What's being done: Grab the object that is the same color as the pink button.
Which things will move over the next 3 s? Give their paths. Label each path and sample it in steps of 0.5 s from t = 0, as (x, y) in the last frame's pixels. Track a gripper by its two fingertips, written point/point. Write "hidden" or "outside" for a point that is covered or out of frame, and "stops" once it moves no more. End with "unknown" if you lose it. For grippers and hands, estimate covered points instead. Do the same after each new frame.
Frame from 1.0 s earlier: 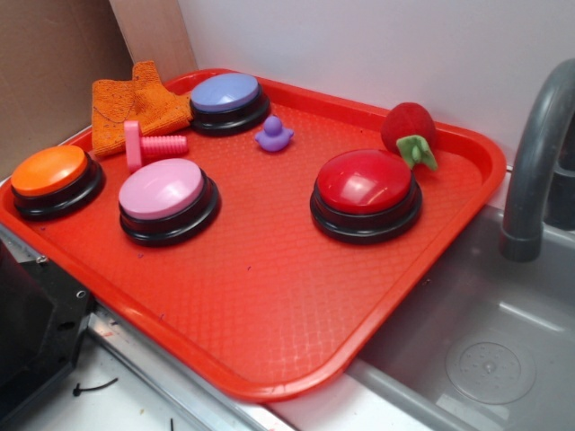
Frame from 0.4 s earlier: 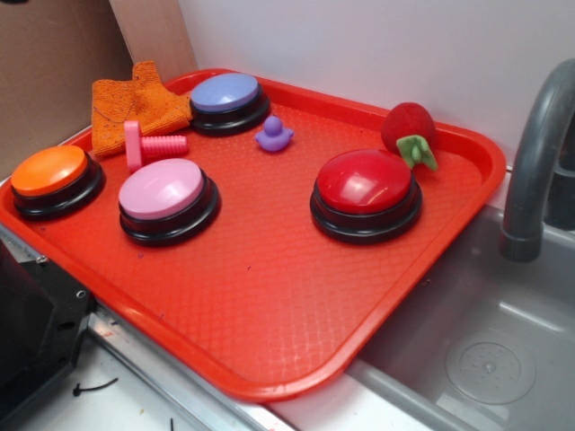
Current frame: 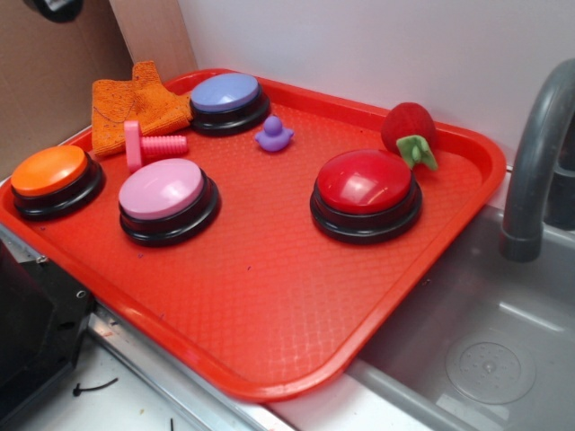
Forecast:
pink toy bolt: (153, 145) (153, 145) (153, 145) (153, 145) (153, 145) (148, 135) (133, 89)
robot's right gripper: outside/(77, 11) (122, 32)/(148, 57) (152, 92)/(171, 118) (174, 137)/(178, 165) (176, 145)/(174, 166) (174, 147)/(172, 162) (164, 106)/(170, 118)

